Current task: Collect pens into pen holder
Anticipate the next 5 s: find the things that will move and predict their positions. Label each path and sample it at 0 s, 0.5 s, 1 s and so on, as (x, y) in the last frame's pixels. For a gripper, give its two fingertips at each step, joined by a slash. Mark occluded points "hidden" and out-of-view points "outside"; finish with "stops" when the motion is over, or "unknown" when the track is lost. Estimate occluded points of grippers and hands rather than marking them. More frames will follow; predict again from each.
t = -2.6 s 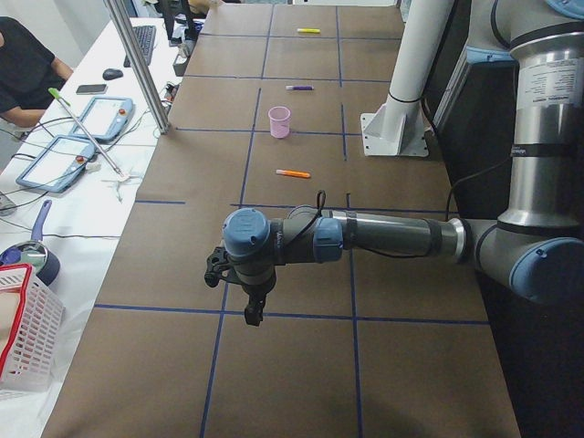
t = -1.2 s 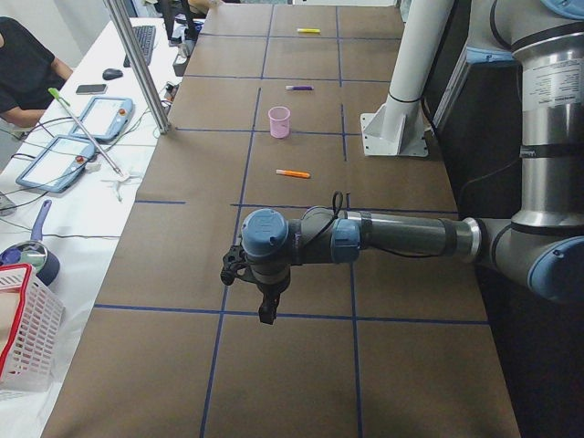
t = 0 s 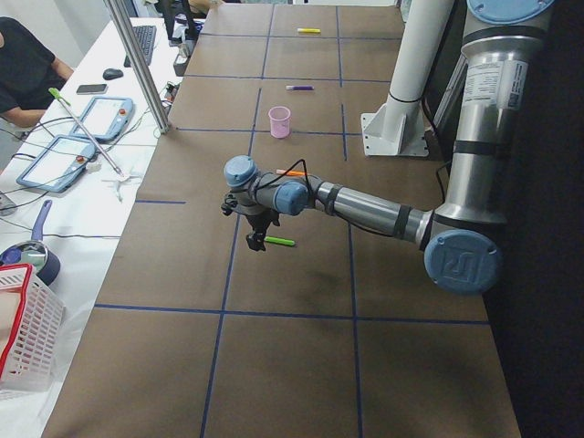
green pen: (276, 241) (276, 241) (276, 241) (276, 241) (276, 241) (275, 242) (274, 240) (265, 212) (261, 173) (264, 127) (271, 104)
robot's left gripper: (263, 253)/(276, 230) (263, 241)/(275, 219) (261, 246)/(271, 225) (269, 246)/(276, 227) (270, 248)/(277, 230) (271, 248)/(277, 232) (272, 246)/(274, 240) (266, 232)/(268, 228) (255, 177)/(257, 174) (264, 114)/(267, 111) (271, 88)/(275, 86)

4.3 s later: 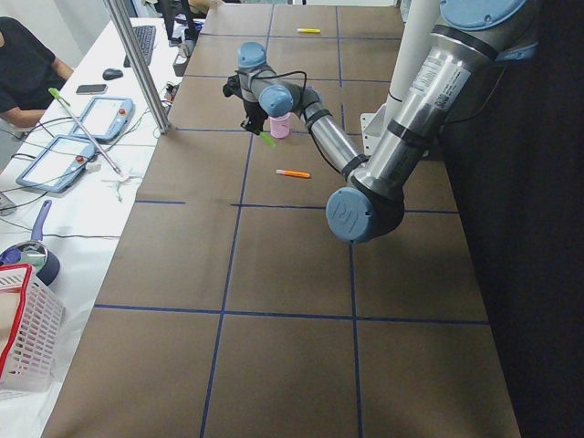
green pen: (262, 135) (269, 112) (276, 89) (274, 94) (275, 106) (277, 120) stops
robot's left gripper: (258, 133)/(261, 130) (269, 92)/(272, 90) (275, 89)/(277, 87) (272, 96)/(274, 94) (270, 99)/(277, 95) (266, 99)/(279, 91) (255, 104)/(266, 93) (251, 111)/(262, 97) stops
robot's right gripper: (304, 5)/outside (303, 5)/outside (303, 6)/outside (303, 7)/outside (304, 8)/(301, 2) (305, 13)/(301, 7) (307, 22)/(305, 15) (307, 26)/(308, 19) (305, 30)/(306, 23) stops

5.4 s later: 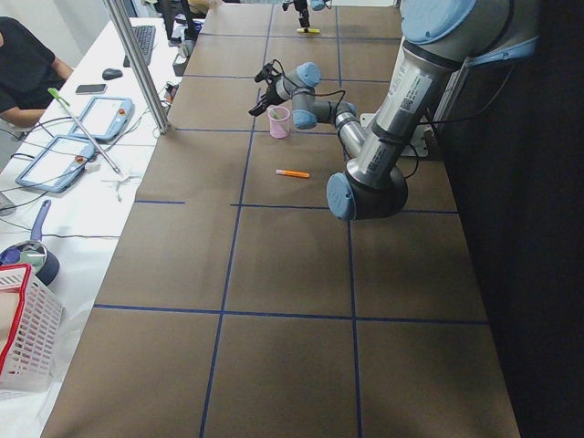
yellow pen: (308, 31) (308, 31) (308, 31) (297, 30) (286, 30) (277, 42) (274, 56) hidden hidden hidden hidden
robot's left gripper: (251, 114)/(262, 100) (251, 113)/(262, 100) (251, 113)/(262, 100) (251, 112)/(262, 98) (248, 116)/(259, 102) (246, 133)/(256, 117) stops
robot's right gripper: (307, 33)/(308, 28) (307, 33)/(308, 29) (306, 32)/(306, 31) (295, 30)/(295, 28) (283, 27)/(282, 26) (272, 40)/(271, 39) (271, 66)/(271, 64) (275, 83)/(275, 82) (272, 90)/(272, 88) (269, 96)/(270, 95) (273, 98)/(273, 96)

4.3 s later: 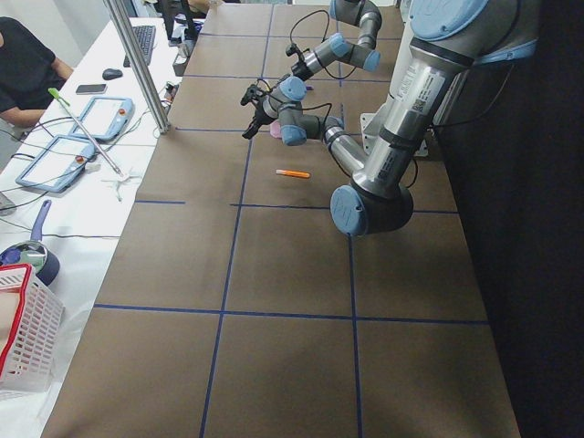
robot's left gripper: (244, 137)/(254, 121) (245, 136)/(254, 120) (244, 136)/(254, 120) (244, 140)/(254, 124) (250, 154)/(257, 137) (271, 166)/(275, 149) (281, 176)/(289, 160) (284, 178)/(291, 162) (286, 178)/(291, 163) (290, 178)/(294, 166) (292, 176)/(293, 171)
robot's right gripper: (268, 95)/(269, 93) (272, 98)/(273, 96) (273, 97)/(274, 94) (273, 87)/(275, 84) (265, 80)/(269, 76) (256, 68)/(261, 62) (255, 61)/(259, 54) (258, 56)/(261, 50) stops

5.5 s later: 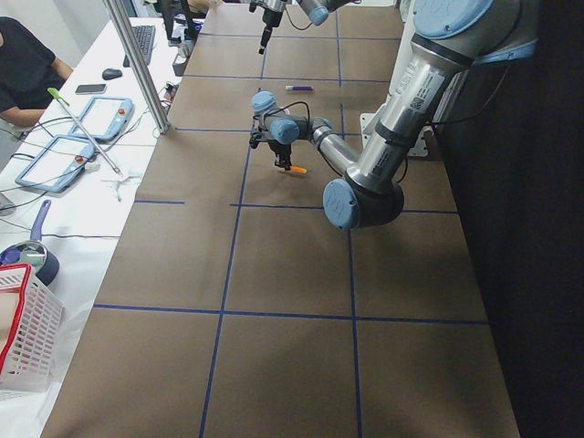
orange pen: (290, 168) (284, 145) (278, 122) (273, 99) (273, 103) (275, 112) (276, 120) stops
robot's left gripper: (290, 171)/(291, 168) (279, 134)/(280, 132) (271, 102)/(272, 99) (271, 98)/(271, 95) (271, 100)/(272, 97) (272, 105)/(272, 102) (272, 109)/(274, 95) (268, 107)/(271, 88) (258, 110)/(260, 90) (254, 118)/(254, 97) (253, 118)/(253, 97)
robot's right gripper: (260, 55)/(263, 48) (261, 55)/(263, 48) (261, 55)/(264, 48) (261, 55)/(264, 48) (261, 55)/(264, 48) (261, 55)/(264, 48) (261, 55)/(264, 48) (263, 58)/(267, 51) (276, 72)/(279, 65) (290, 85)/(293, 77) (299, 91)/(301, 83)

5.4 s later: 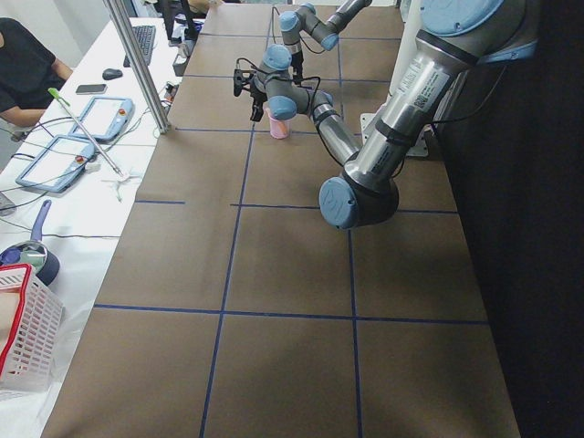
robot's right gripper: (300, 90)/(301, 82) (298, 91)/(299, 84) (297, 91)/(297, 84) (297, 91)/(298, 85) (297, 90)/(297, 88) (294, 89)/(294, 87) (283, 84)/(282, 82) (274, 84)/(273, 82) (274, 89)/(273, 88) (275, 90)/(275, 89) (277, 92)/(277, 91)

